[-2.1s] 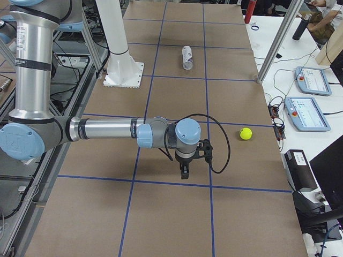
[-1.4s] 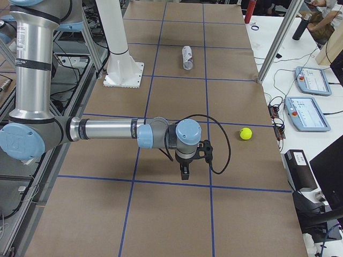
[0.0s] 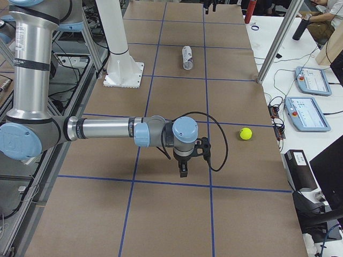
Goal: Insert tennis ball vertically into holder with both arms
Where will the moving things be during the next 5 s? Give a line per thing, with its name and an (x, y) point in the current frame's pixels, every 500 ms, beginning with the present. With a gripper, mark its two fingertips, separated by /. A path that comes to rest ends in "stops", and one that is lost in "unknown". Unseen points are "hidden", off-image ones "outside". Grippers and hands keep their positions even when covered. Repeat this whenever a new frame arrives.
robot's left gripper: (212, 13)/(205, 15) (210, 30)/(200, 33) (198, 47)/(187, 49) (195, 55)/(184, 56) (193, 61)/(182, 63) (194, 63)/(182, 64) (193, 64)/(182, 65) (192, 66)/(181, 67) stops

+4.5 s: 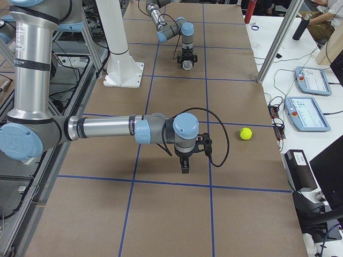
clear tennis ball can: (187, 57) (188, 55) (189, 53) (195, 52) (201, 51) (203, 52) (202, 54) (200, 56) (198, 58) (196, 60) (195, 61)
robot's left gripper: (192, 66)/(181, 67) (191, 67)/(182, 67) (194, 61)/(184, 62) (202, 50)/(192, 54) (211, 43)/(202, 47) (213, 41)/(205, 43) (211, 42)/(203, 45) (205, 45)/(197, 48) (204, 47)/(196, 50) (202, 49)/(194, 52) (202, 50)/(193, 53)
robot's right gripper: (182, 150)/(184, 169) (182, 150)/(185, 169) (183, 150)/(185, 168) (183, 148)/(186, 166) (184, 146)/(187, 164) stops

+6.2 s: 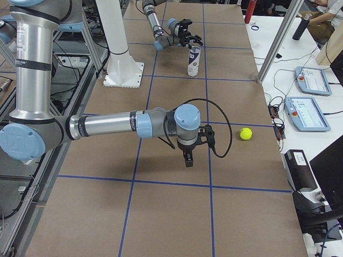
yellow tennis ball: hidden (184, 137) (184, 137) (184, 137) (184, 137) (184, 137) (184, 137) (184, 137) (184, 137) (185, 134) (192, 122)
robot's left gripper: (201, 45)/(191, 48) (202, 37)/(192, 41) (202, 29)/(192, 33) (199, 34)/(190, 38) (198, 38)/(190, 42) (198, 40)/(189, 44) (198, 41)/(190, 45) stops
robot's right gripper: (185, 145)/(188, 163) (187, 143)/(191, 161) (190, 143)/(191, 161) (192, 136)/(191, 154) (189, 126)/(188, 142) (188, 122)/(188, 136) (188, 126)/(188, 139) (187, 129)/(187, 142) (186, 131)/(187, 143) (186, 131)/(187, 140) (193, 119)/(194, 128)

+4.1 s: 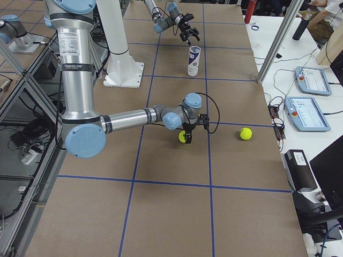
yellow tennis ball: (184, 137) (185, 133) (193, 121) (200, 110) (204, 103) (205, 98) (206, 94) (206, 91) (206, 90) (206, 89) (205, 87)
robot's left gripper: (198, 41)/(190, 45) (198, 41)/(190, 45) (199, 44)/(191, 48) (196, 50)/(188, 54) (191, 55)/(183, 58) (190, 59)/(181, 62) (192, 61)/(183, 65) (192, 63)/(184, 67) (193, 64)/(184, 68) (194, 65)/(185, 69) (195, 64)/(187, 69)
robot's right gripper: (186, 131)/(187, 143) (186, 130)/(187, 139) (194, 117)/(195, 127) (204, 104)/(205, 114) (207, 96)/(208, 106) (207, 94)/(208, 104) (208, 89)/(209, 99) (209, 87)/(210, 97) (209, 86)/(209, 96) (208, 84)/(209, 94) (208, 82)/(208, 92)

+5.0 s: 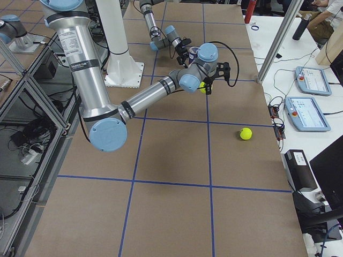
yellow tennis ball: (205, 87) (206, 83) (205, 69) (203, 53) (201, 46) (198, 45) (195, 43) (194, 44) (194, 46) (195, 49) (196, 51)
robot's right gripper: (208, 82)/(208, 92) (208, 78)/(209, 88) (207, 68)/(208, 79) (205, 51)/(205, 61) (202, 35)/(201, 45) (197, 36)/(197, 44) (196, 39)/(196, 47) (196, 41)/(195, 49) (196, 43)/(195, 51) (196, 43)/(195, 51) (196, 40)/(195, 52)

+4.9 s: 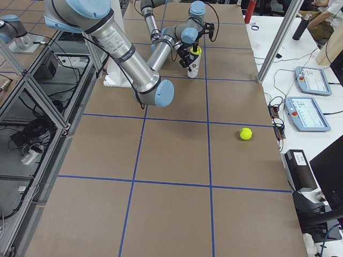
yellow tennis ball: (196, 51) (196, 51) (196, 51) (195, 55) (194, 63) (193, 72) stops
robot's right gripper: (196, 40)/(195, 52) (196, 39)/(195, 50) (196, 42)/(195, 46) (196, 45)/(196, 45) (194, 47)/(194, 47) (193, 48)/(193, 48) (193, 46)/(193, 46) (194, 46)/(194, 46) (203, 48)/(203, 48) (222, 70)/(222, 70) (234, 97)/(234, 97)

